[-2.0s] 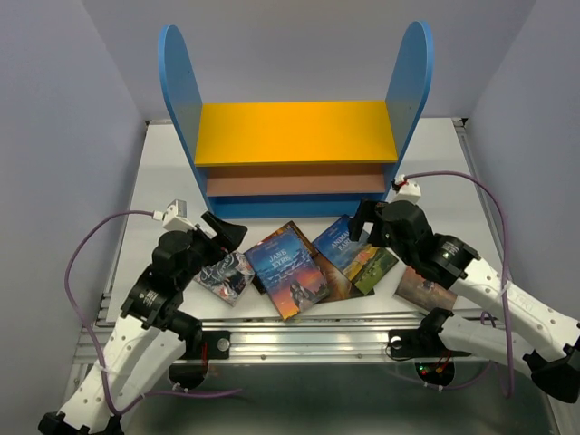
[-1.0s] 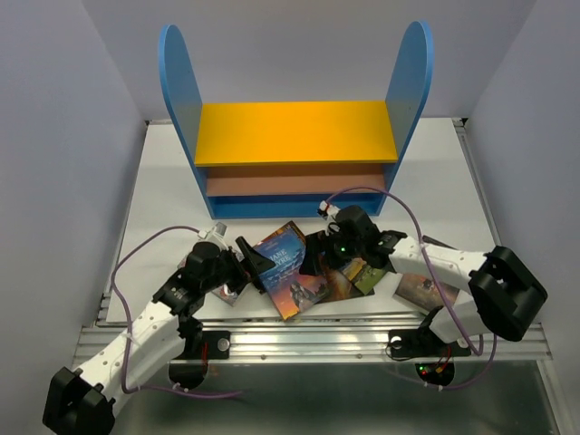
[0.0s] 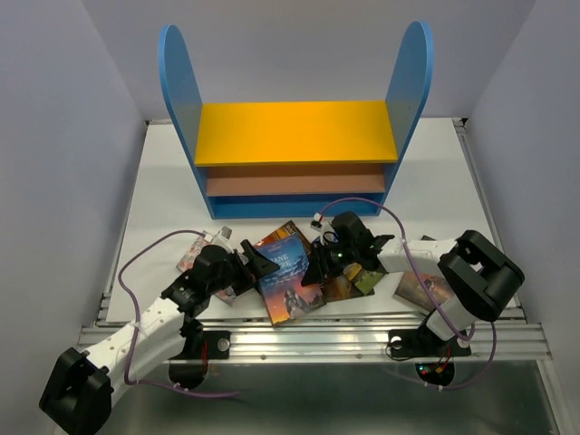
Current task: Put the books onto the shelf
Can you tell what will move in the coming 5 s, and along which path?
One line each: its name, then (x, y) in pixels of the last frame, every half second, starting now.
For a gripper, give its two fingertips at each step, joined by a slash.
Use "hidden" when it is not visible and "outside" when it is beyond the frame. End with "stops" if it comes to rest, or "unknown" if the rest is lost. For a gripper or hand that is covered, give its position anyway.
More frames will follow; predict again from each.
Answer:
Jane Eyre book: (290, 279) (287, 273) (278, 258) (276, 254) (275, 249) (267, 195) (258, 149) (246, 126) (243, 127) (244, 134) (245, 138)
robot's left gripper: (261, 279)/(278, 266) (263, 274)/(280, 264) (275, 265)/(286, 262) (277, 261)/(281, 260) (275, 257)/(279, 256) (273, 215)/(278, 214) (262, 145)/(268, 139) (256, 129)/(259, 120) (253, 135)/(256, 126) (254, 144)/(258, 117) (256, 148)/(262, 119)
robot's right gripper: (302, 284)/(305, 283) (302, 278)/(305, 277) (295, 263)/(298, 263) (297, 252)/(299, 251) (295, 229)/(311, 225) (348, 196)/(379, 198) (358, 197)/(390, 200) (355, 200)/(387, 201) (354, 201)/(386, 202) (349, 205)/(380, 204) (342, 209)/(372, 206)

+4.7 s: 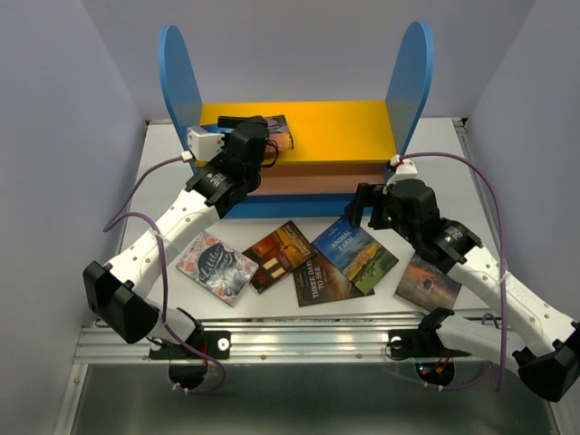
robot's left gripper: (254, 145)/(259, 117) (253, 146)/(260, 119) (248, 148)/(258, 115) (249, 161)/(259, 127) (244, 166)/(253, 132) (253, 165)/(271, 139) (238, 191)/(246, 185) (237, 181)/(237, 181) (224, 167)/(224, 167) (224, 163)/(224, 163) (229, 162)/(229, 162)
robot's right gripper: (347, 206)/(379, 205) (340, 211)/(370, 207) (338, 213)/(367, 208) (334, 215)/(363, 210) (334, 215)/(363, 210) (335, 215)/(364, 209) (335, 216)/(364, 210) (336, 215)/(365, 209) (336, 216)/(365, 209) (329, 210)/(358, 203) (306, 175)/(333, 164)

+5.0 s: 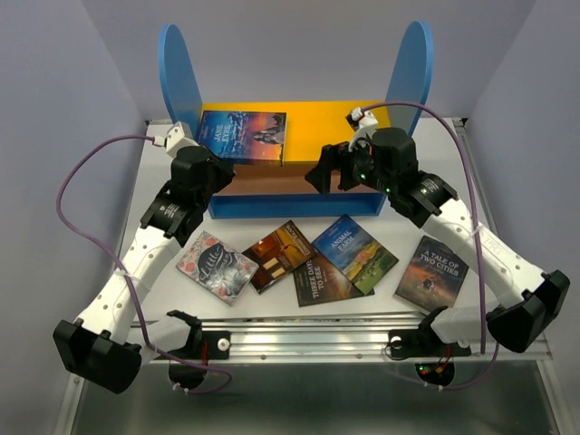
robot's left gripper: (229, 162)/(229, 162) (234, 160)/(234, 160) (234, 160)/(234, 160) (232, 157)/(232, 157) (230, 157)/(230, 157) (211, 171)/(236, 157) (226, 234)/(248, 221) (236, 252)/(255, 238) (259, 254)/(278, 242) (309, 260)/(330, 251) (336, 277)/(358, 264)
robot's right gripper: (306, 174)/(333, 164) (299, 144)/(312, 139) (286, 140)/(294, 136) (281, 136)/(290, 131) (281, 135)/(291, 129) (307, 141)/(338, 130) (329, 220)/(355, 211) (322, 242)/(348, 236) (336, 232)/(363, 232) (358, 230)/(385, 236) (359, 243)/(384, 252)

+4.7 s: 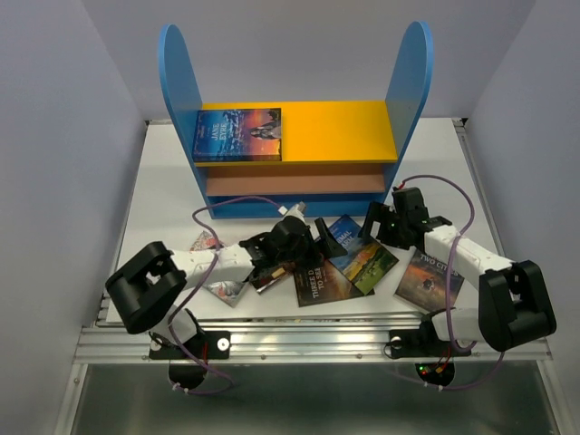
Animal Farm book: (355, 255) (353, 255) (351, 255) (348, 252) (347, 245) (346, 232) (338, 215) (324, 210) (311, 153) (289, 118) (253, 114)
robot's left gripper: (324, 262)/(346, 252) (338, 277)/(359, 263) (336, 278)/(357, 262) (333, 277)/(355, 261) (329, 272)/(350, 256) (328, 258)/(347, 243) (332, 235)/(332, 235) (319, 229)/(320, 228) (317, 197)/(319, 197) (294, 124)/(296, 123) (269, 129)/(270, 127)
robot's right gripper: (359, 235)/(385, 243) (357, 246)/(381, 254) (363, 244)/(374, 248) (357, 251)/(362, 252) (363, 248)/(364, 248) (359, 232)/(360, 233) (358, 220)/(359, 220) (369, 202)/(391, 211) (385, 200)/(412, 207) (381, 202)/(409, 208) (380, 203)/(408, 208)

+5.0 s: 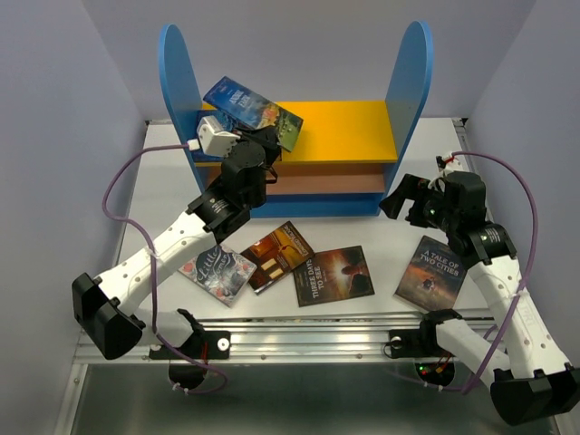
Animal Farm book: (253, 114) (248, 121) (244, 129) (242, 133) stops
robot's left gripper: (269, 129)/(270, 127) (255, 140)/(256, 138) (257, 145)/(257, 142) (257, 151)/(257, 133) (258, 164)/(262, 132) (266, 173)/(285, 150) (255, 183)/(275, 175) (251, 172)/(251, 172) (243, 164)/(243, 164) stops
robot's right gripper: (380, 203)/(408, 208) (381, 202)/(408, 208) (381, 202)/(408, 208) (380, 203)/(407, 209) (376, 206)/(402, 210) (350, 223)/(375, 216) (321, 179)/(350, 168) (310, 141)/(316, 139) (297, 133)/(301, 132) (285, 130)/(288, 128) (282, 127)/(285, 125)

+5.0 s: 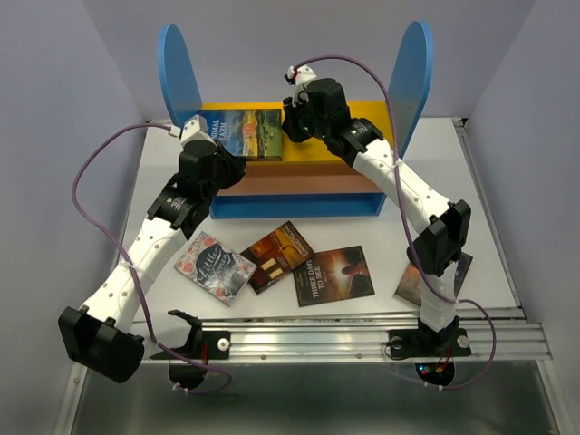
robot's left gripper: (242, 162)/(242, 162) (243, 158)/(243, 158) (242, 160)/(242, 160) (223, 161)/(223, 161) (211, 162)/(211, 162) (206, 159)/(206, 159) (202, 153)/(202, 153) (201, 149)/(201, 149) (190, 172)/(217, 159) (223, 228)/(245, 218) (234, 254)/(254, 242)
robot's right gripper: (282, 127)/(285, 125) (282, 126)/(286, 124) (285, 128)/(290, 126) (283, 130)/(288, 128) (282, 135)/(287, 132) (282, 136)/(287, 134) (282, 138)/(286, 135) (283, 137)/(289, 133) (337, 155)/(374, 151) (338, 231)/(369, 226) (306, 248)/(332, 243)

